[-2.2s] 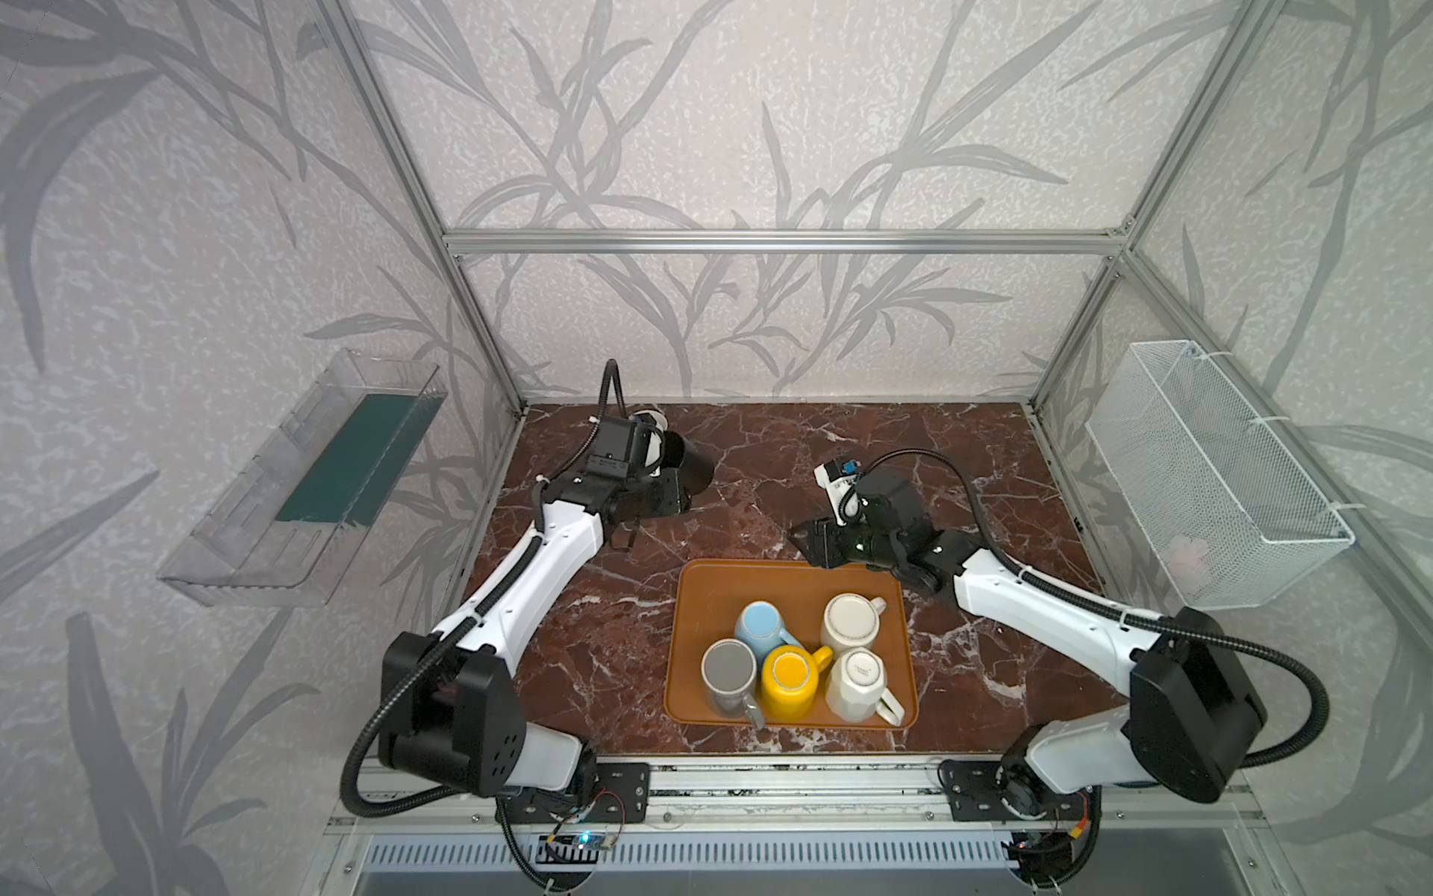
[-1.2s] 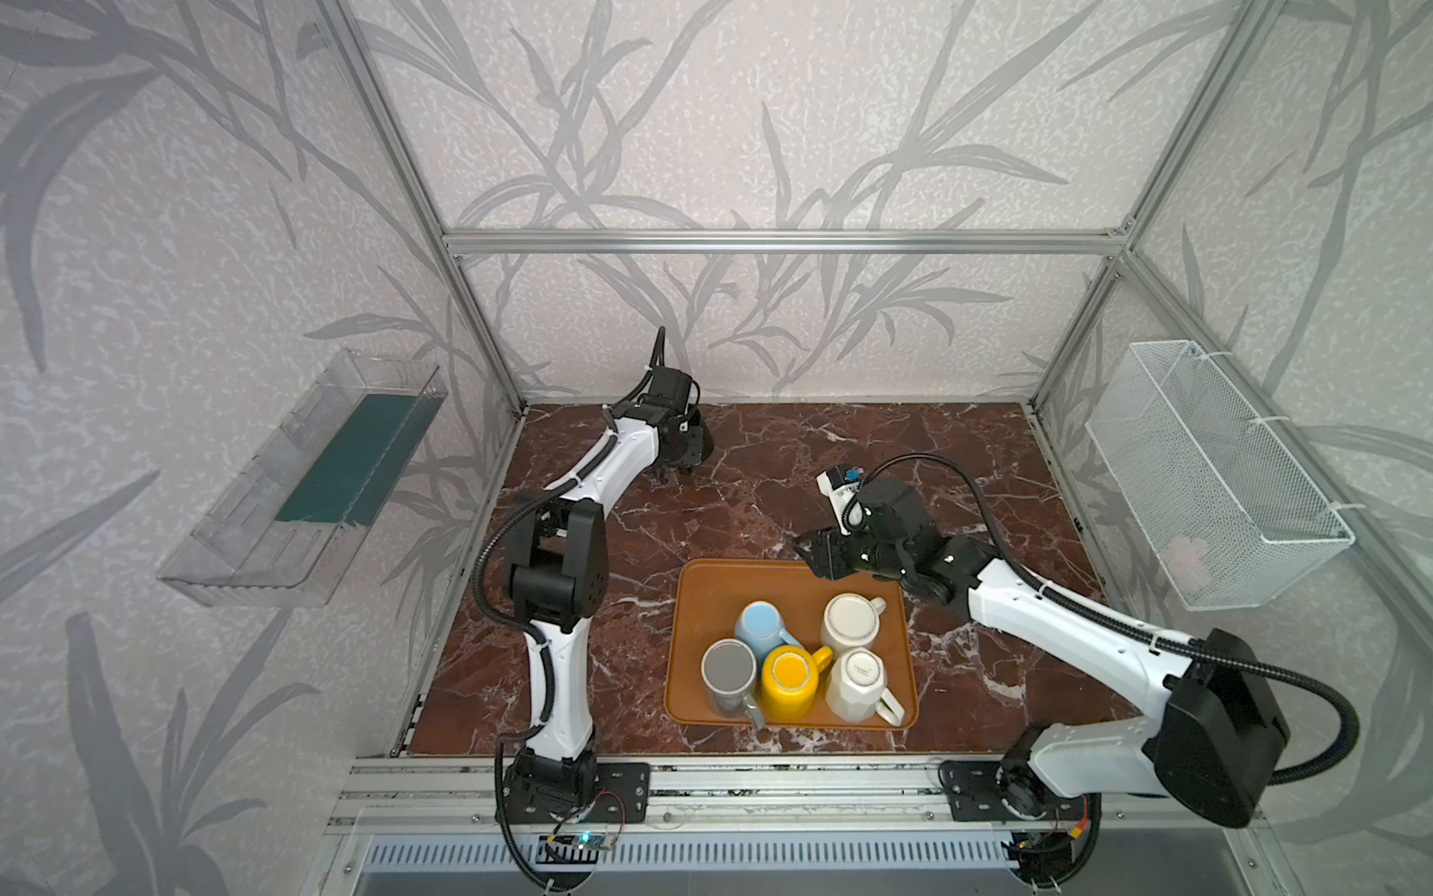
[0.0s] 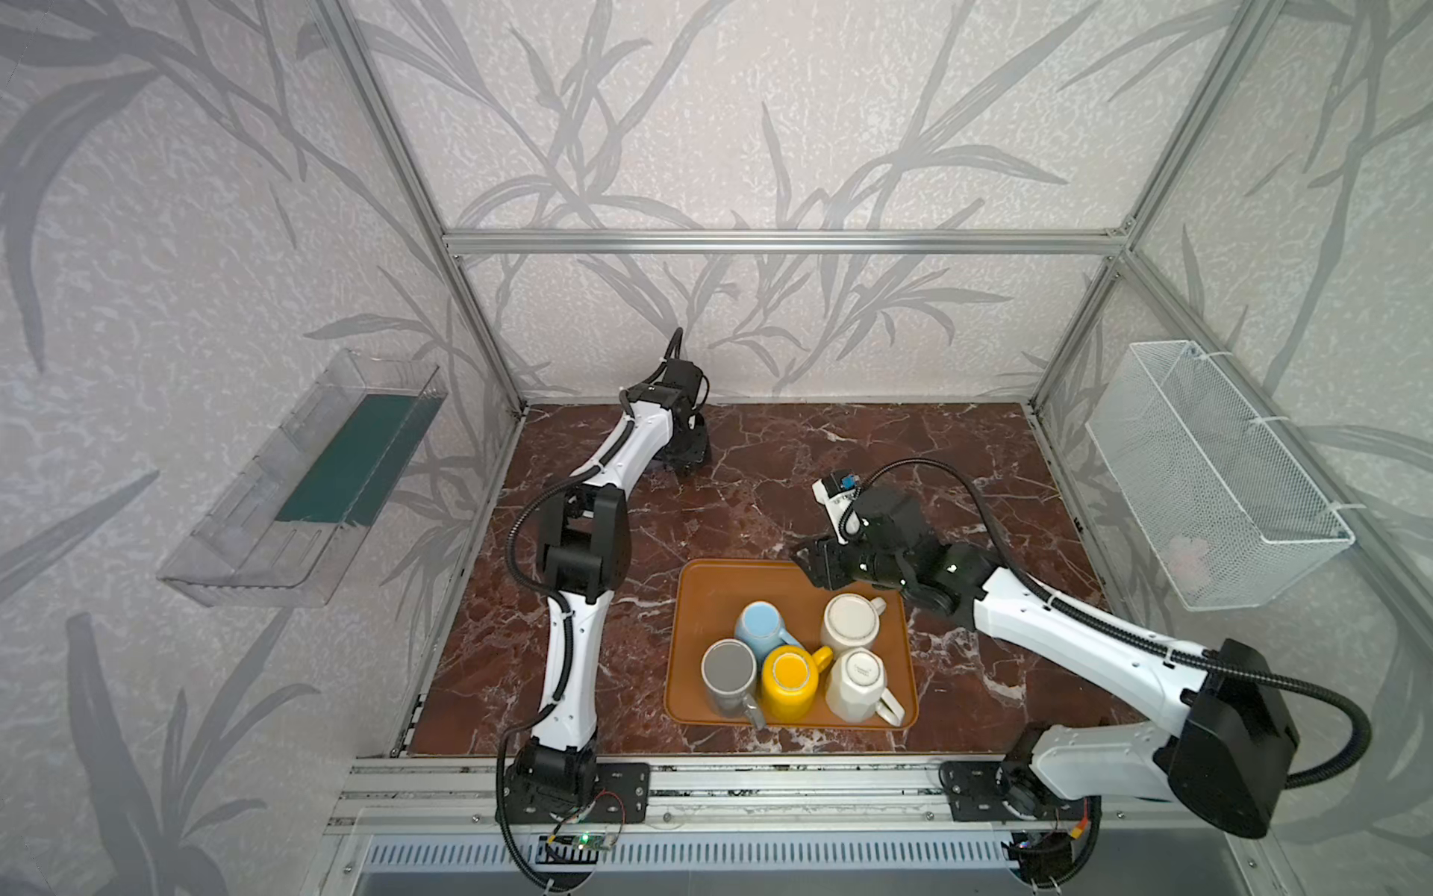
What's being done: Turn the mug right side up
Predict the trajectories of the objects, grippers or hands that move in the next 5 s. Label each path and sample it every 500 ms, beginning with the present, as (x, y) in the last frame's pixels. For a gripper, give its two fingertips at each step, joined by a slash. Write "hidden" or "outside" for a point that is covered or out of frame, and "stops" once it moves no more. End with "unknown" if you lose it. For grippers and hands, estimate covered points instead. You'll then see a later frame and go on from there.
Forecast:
robot's left gripper: (679, 455)/(686, 456) (681, 458)/(688, 459) (681, 457)/(688, 458) (676, 452)/(695, 455) (668, 453)/(697, 458) (652, 471)/(685, 471) (666, 523)/(697, 521) (683, 523)/(713, 523) stops
robot's right gripper: (789, 553)/(815, 543) (789, 553)/(815, 543) (789, 554)/(814, 544) (788, 555)/(814, 545) (784, 564)/(809, 552) (799, 619)/(821, 597) (796, 635)/(816, 609) (786, 652)/(804, 623) (774, 642)/(790, 618) (768, 635)/(785, 613) (760, 627)/(776, 607)

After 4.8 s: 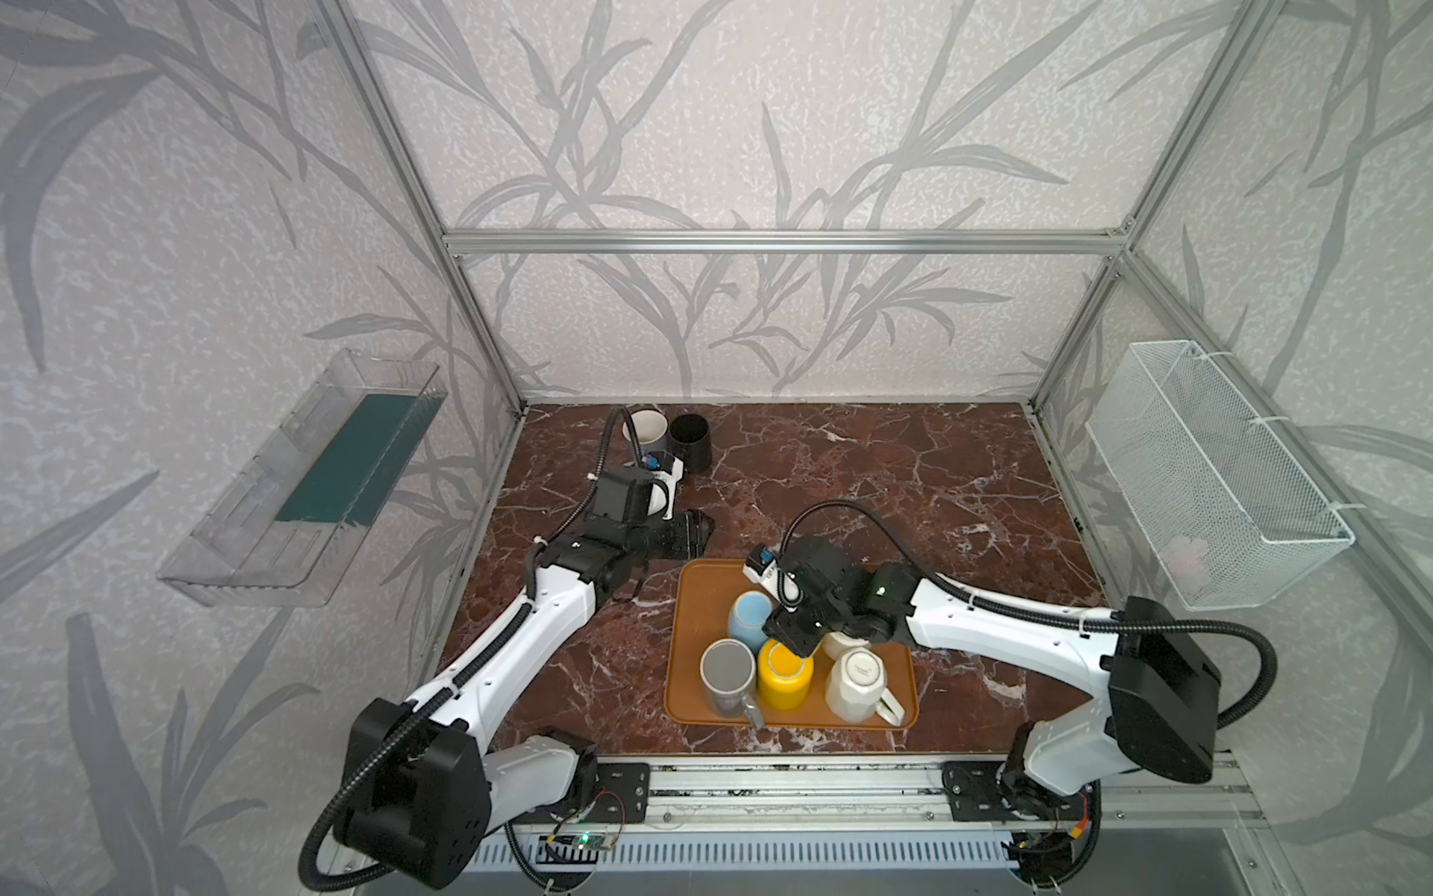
light blue mug: (752, 620) (747, 614) (742, 608) (740, 606) (739, 605) (736, 605) (734, 604) (732, 603) (741, 589) (758, 561) (754, 525)
robot's left gripper: (684, 524)/(714, 525) (682, 527)/(713, 529) (679, 527)/(711, 528) (679, 527)/(710, 529) (672, 527)/(704, 528) (662, 528)/(695, 528) (658, 525)/(692, 525) (658, 522)/(692, 522) stops
robot's right gripper: (765, 632)/(781, 611) (751, 617)/(767, 598) (753, 621)/(768, 601) (753, 618)/(765, 601) (756, 621)/(767, 603) (755, 620)/(765, 604) (756, 618)/(761, 610) (756, 614)/(761, 606) (765, 602)/(770, 595) (777, 581)/(783, 576) (761, 546)/(767, 544)

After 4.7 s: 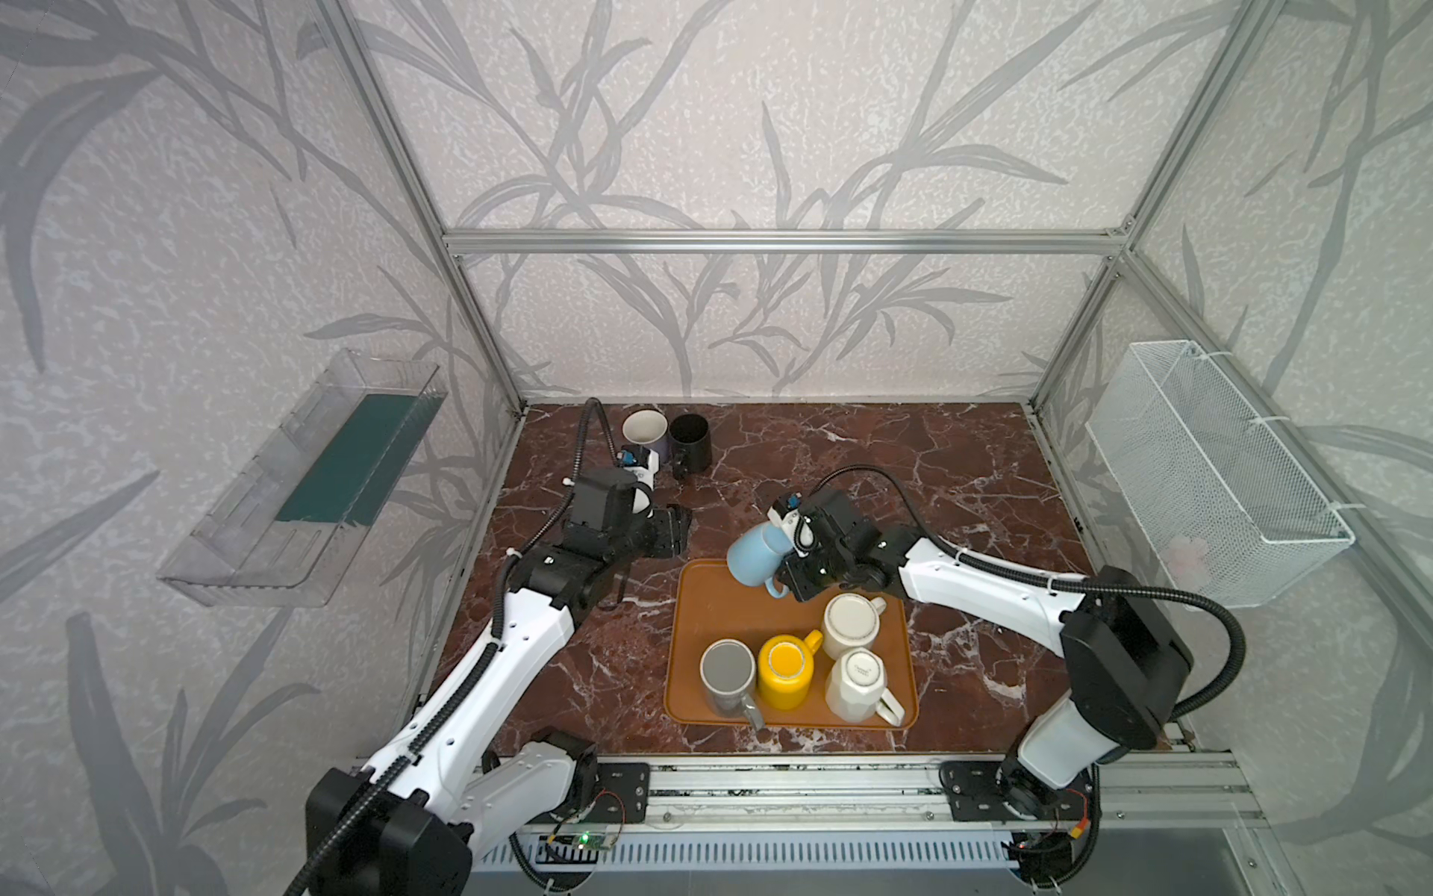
light blue mug: (761, 553) (750, 511) (740, 472) (734, 456) (732, 452) (728, 450) (723, 452) stops
robot's left gripper: (658, 514)/(692, 515) (672, 515)/(704, 517) (687, 516)/(715, 521) (687, 503)/(706, 503) (707, 488)/(717, 490) (710, 485)/(716, 487) (714, 488)/(718, 490) (716, 488)/(717, 489) (716, 489)/(717, 490) (710, 495)/(712, 495) (704, 491)/(706, 491)
robot's right gripper: (777, 575)/(783, 571) (756, 534)/(761, 532) (750, 501)/(754, 499) (743, 486)/(745, 485) (738, 485)/(740, 483) (733, 485)/(735, 483) (730, 491)/(730, 489) (728, 491)/(728, 488) (727, 491)/(727, 489) stops

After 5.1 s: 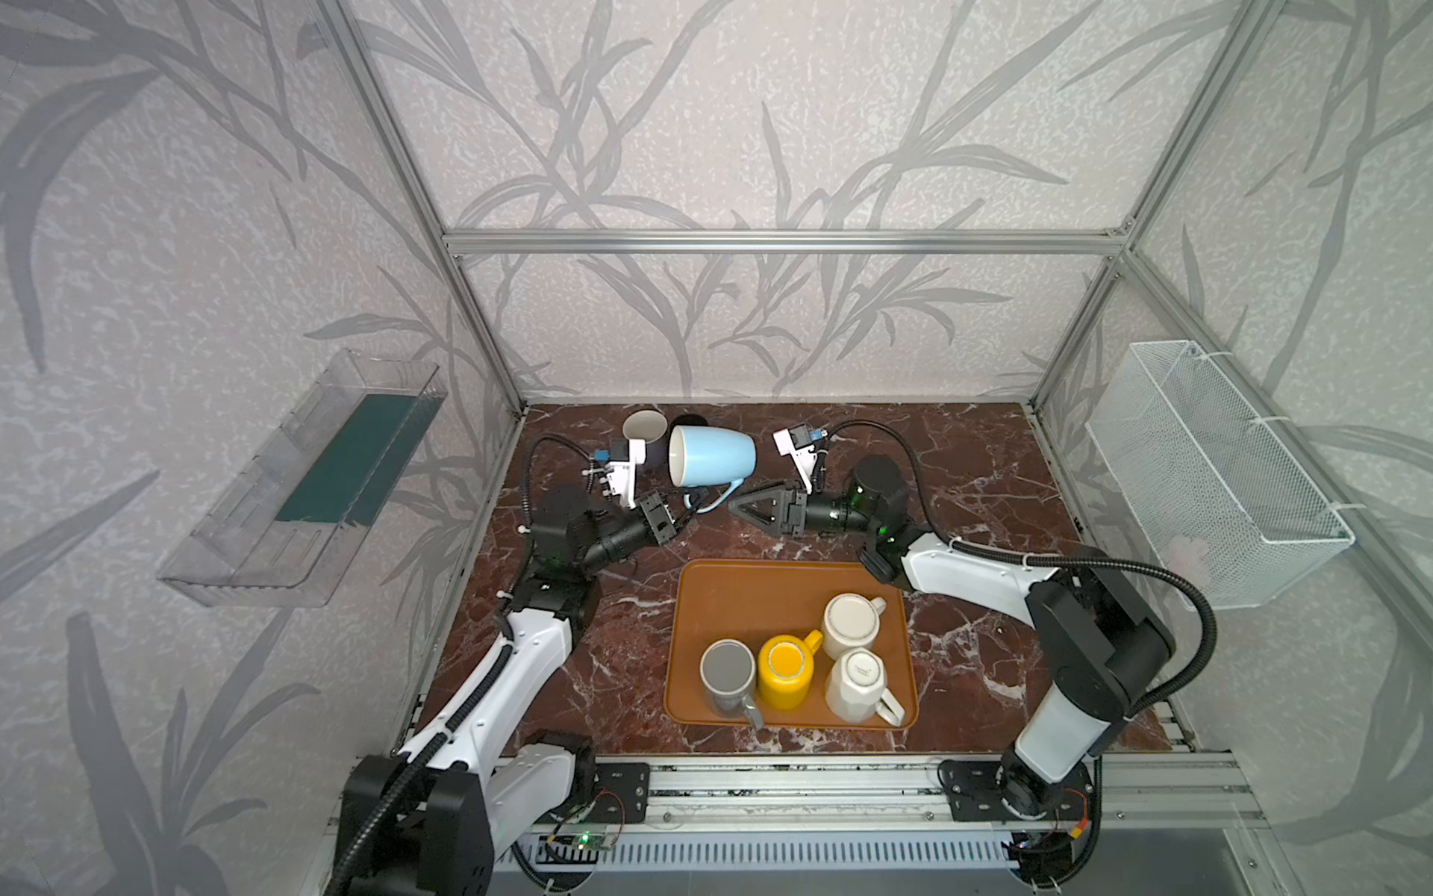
robot's left gripper: (702, 492)/(705, 491) (697, 500)/(701, 499) (708, 505)/(714, 505) (713, 502)/(719, 501) (717, 489)/(723, 488) (721, 468)/(727, 468) stops
robot's right gripper: (729, 503)/(732, 496) (744, 503)/(756, 506) (758, 513)/(782, 523) (780, 526)/(814, 535) (804, 530)/(845, 537) (813, 526)/(855, 532) (819, 530)/(861, 535) stops

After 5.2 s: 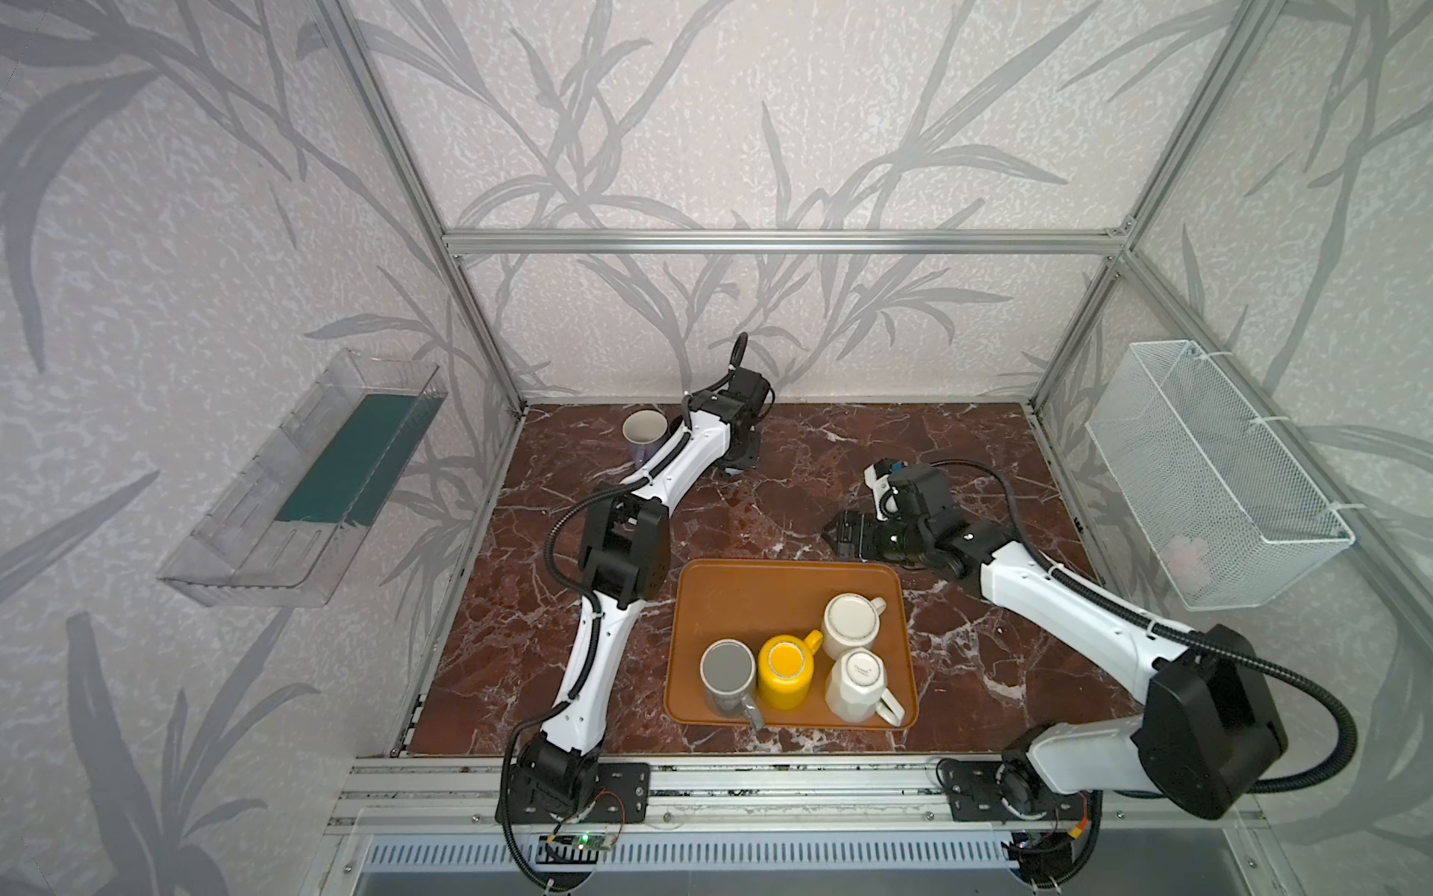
robot's left gripper: (724, 457)/(740, 459) (714, 457)/(746, 461) (699, 464)/(737, 466) (684, 506)/(722, 507) (681, 514)/(719, 514) (681, 514)/(719, 514) (677, 514)/(716, 513) (671, 514)/(711, 514) (663, 513)/(704, 513) (654, 515)/(695, 515) (650, 516)/(692, 516)
robot's right gripper: (823, 532)/(866, 537) (825, 535)/(869, 538) (837, 551)/(883, 545) (854, 593)/(901, 587) (855, 615)/(899, 610) (845, 623)/(882, 604) (808, 667)/(838, 629) (760, 732)/(791, 694) (737, 732)/(766, 704) (738, 715)/(759, 696) (732, 689)/(746, 676)

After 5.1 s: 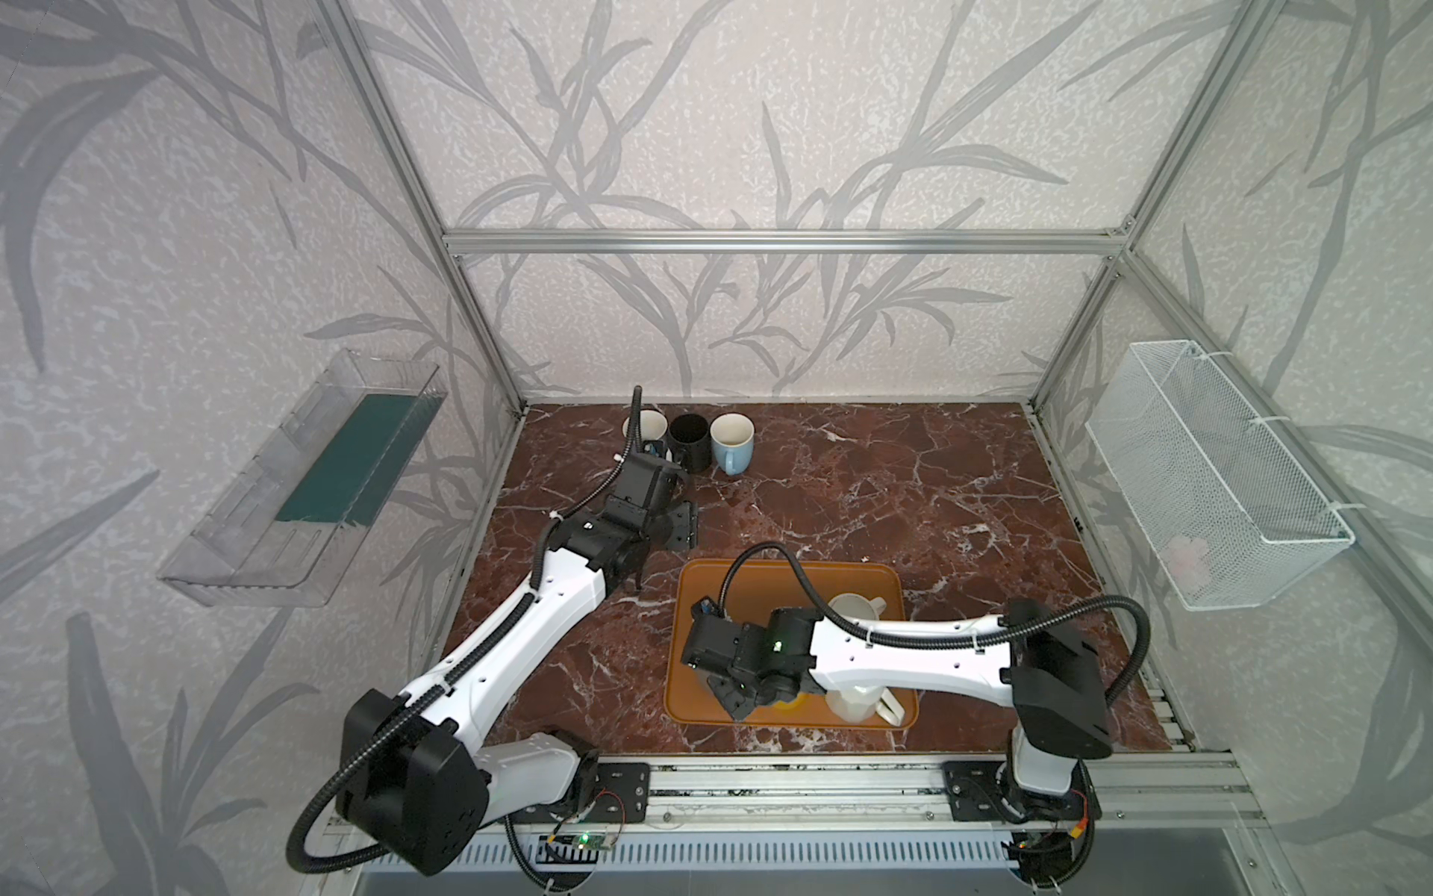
grey mug: hidden (716, 627) (722, 603) (735, 575) (752, 556) (766, 519) (777, 475) (781, 449) (775, 434) stops
robot's left gripper: (650, 516)/(691, 517) (641, 519)/(683, 519) (633, 522)/(675, 522) (627, 523)/(668, 521) (637, 521)/(678, 519) (664, 513)/(702, 511) (688, 514)/(721, 512) (717, 503)/(743, 500) (750, 480)/(762, 476) (761, 474)/(765, 471) (761, 469)/(763, 467)
robot's right gripper: (730, 685)/(744, 673) (728, 657)/(736, 650) (728, 628)/(735, 622) (743, 596)/(750, 592) (764, 581)/(771, 579) (781, 551)/(787, 551) (786, 502)/(790, 503) (789, 478)/(791, 478) (787, 461)/(787, 462) (777, 466)/(777, 467) (772, 464)/(771, 463)

